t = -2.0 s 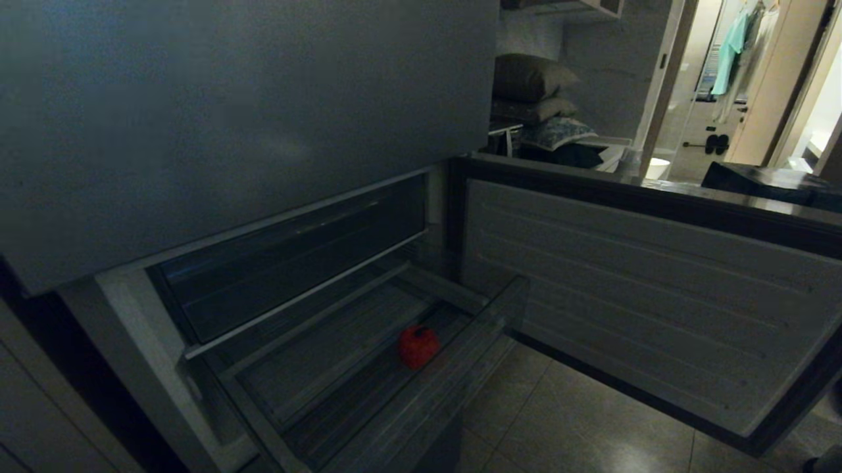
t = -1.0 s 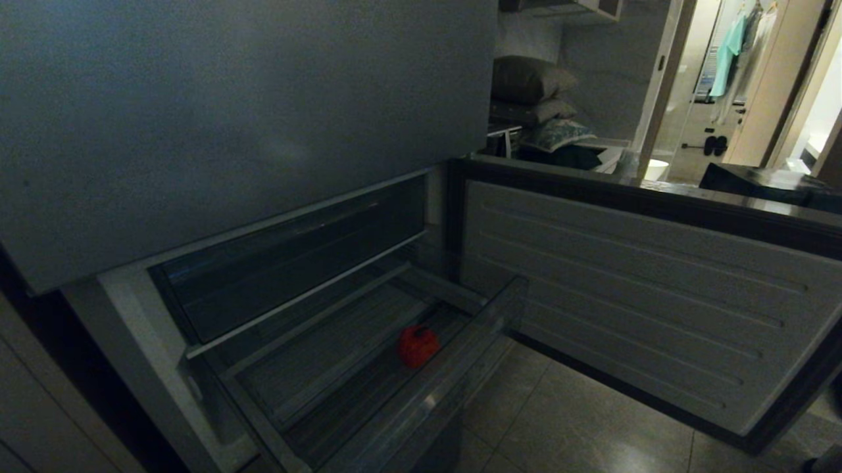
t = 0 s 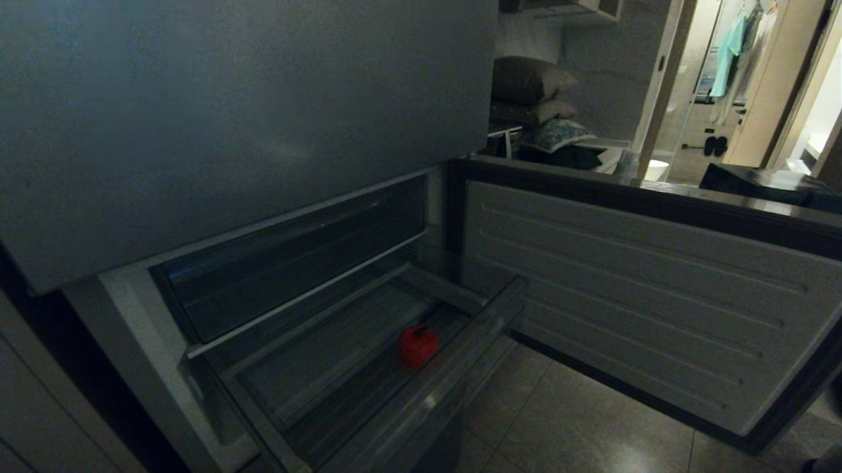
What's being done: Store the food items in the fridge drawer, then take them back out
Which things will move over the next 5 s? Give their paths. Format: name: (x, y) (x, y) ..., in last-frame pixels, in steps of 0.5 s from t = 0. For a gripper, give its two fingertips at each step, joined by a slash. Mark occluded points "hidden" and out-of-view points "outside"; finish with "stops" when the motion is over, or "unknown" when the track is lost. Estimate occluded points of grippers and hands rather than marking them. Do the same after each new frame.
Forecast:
red apple: hidden hidden hidden hidden hidden hidden hidden (803, 418) (682, 376) (560, 335) (533, 354)
red bell pepper: (418, 346) (468, 323) (546, 309) (568, 321) (564, 346) (559, 369) stops
clear plastic fridge drawer: (368, 361) (419, 340) (498, 322) (523, 333) (520, 355) (517, 376) stops
grey fridge door: (642, 289) (700, 274) (763, 259) (780, 272) (774, 300) (763, 328) stops
robot's right gripper: outside outside outside outside outside outside outside (779, 404)/(802, 385) (617, 337)/(640, 332) (534, 325)/(557, 319) (508, 335)/(538, 326)

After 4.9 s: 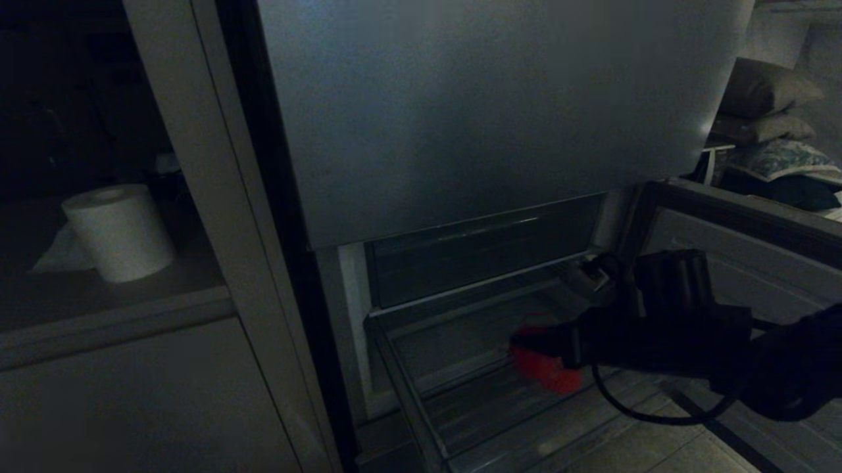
red apple: (534, 351) (524, 377) (524, 378) (524, 378) (509, 368) (452, 310) (412, 289) hidden hidden hidden hidden
red bell pepper: (559, 369) (559, 369) (559, 369) (559, 369) (548, 358) (491, 308) (485, 300) (485, 300) (485, 300) (485, 298) (480, 275)
clear plastic fridge drawer: (517, 376) (517, 376) (517, 376) (517, 376) (509, 365) (478, 321) (475, 314) (475, 314) (475, 314) (475, 312) (473, 284)
grey fridge door: (763, 328) (763, 328) (763, 328) (763, 328) (763, 328) (763, 328) (763, 328) (763, 328) (763, 328) (762, 327) (743, 307)
robot's right gripper: (510, 335)/(538, 326) (510, 330)/(538, 322) (602, 381)/(603, 380) (646, 458)/(647, 458) (572, 389)/(573, 389) (550, 353)/(551, 353) (656, 370)/(657, 370) outside outside outside outside

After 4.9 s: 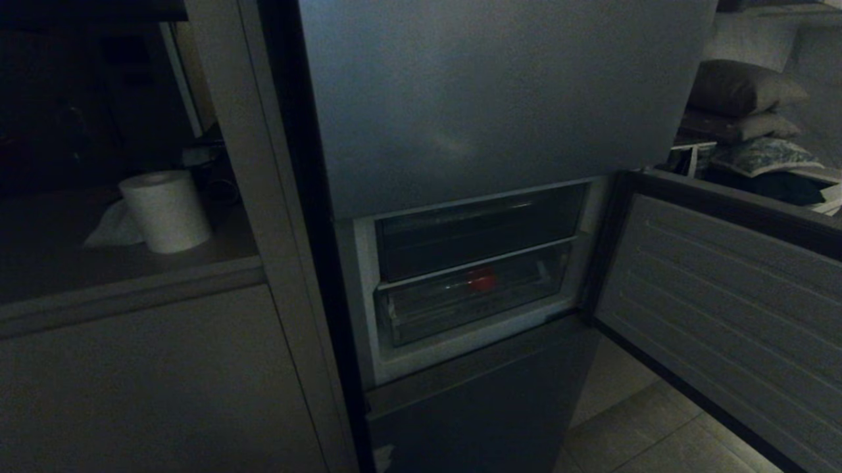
red bell pepper: (482, 280) (478, 260) (475, 241) stops
clear plastic fridge drawer: (474, 289) (472, 268) (470, 248) (471, 241) stops
grey fridge door: (747, 313) (730, 293) (712, 273) (704, 266) (703, 265) (703, 265) (703, 265) (703, 265) (703, 265) (703, 269) (699, 277)

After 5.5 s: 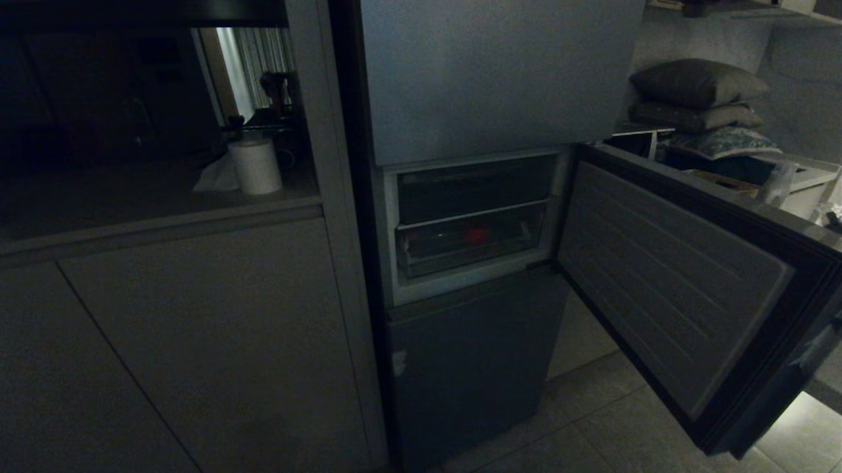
grey fridge door: (692, 284) (683, 287) (620, 285) (573, 274) (525, 263) (507, 249) (493, 234) (488, 229) stops
robot's right gripper: outside outside (644, 236)/(646, 236) (599, 239)/(600, 240) (536, 226)/(537, 226) (488, 220)/(489, 220) (451, 206)/(452, 206) (458, 232)/(459, 232) (563, 278)/(564, 278) (803, 394)/(805, 394) outside

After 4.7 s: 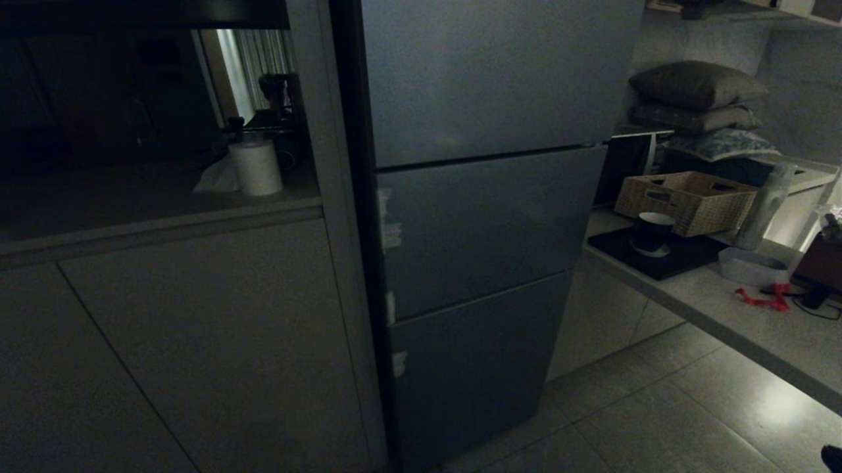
grey fridge door: (488, 229) (488, 229) (488, 229) (488, 230) (491, 246) (492, 252) (494, 259) stops
robot's left gripper: outside outside outside outside outside outside outside outside (170, 332)/(172, 332) (276, 270)/(278, 268) (322, 252)/(323, 251)
robot's right gripper: (820, 443)/(822, 442) outside outside stops

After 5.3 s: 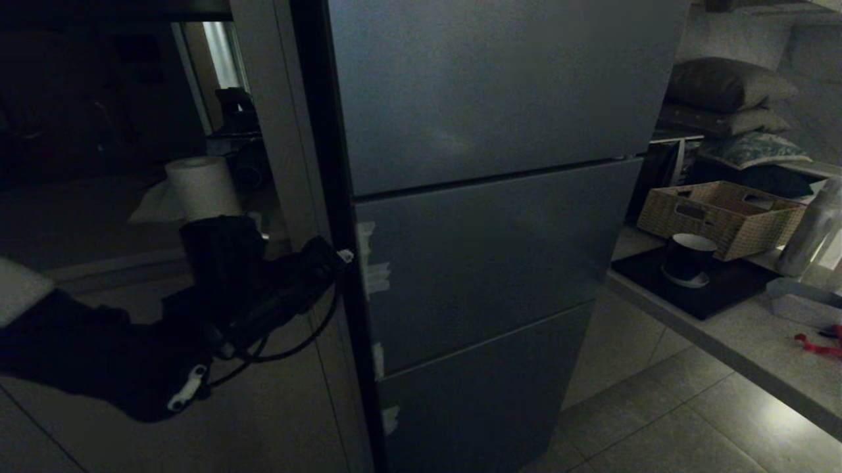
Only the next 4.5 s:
grey fridge door: (495, 264) (495, 264) (495, 266) (499, 277) (522, 302) (616, 331) (722, 325) (737, 300) stops
robot's left gripper: (338, 247)/(339, 246) (343, 239)/(344, 238) (349, 237)/(350, 236) (376, 248)/(378, 247) (398, 276)/(400, 275) (407, 331)/(409, 330) (305, 335)/(307, 336) (128, 391)/(130, 393) outside outside

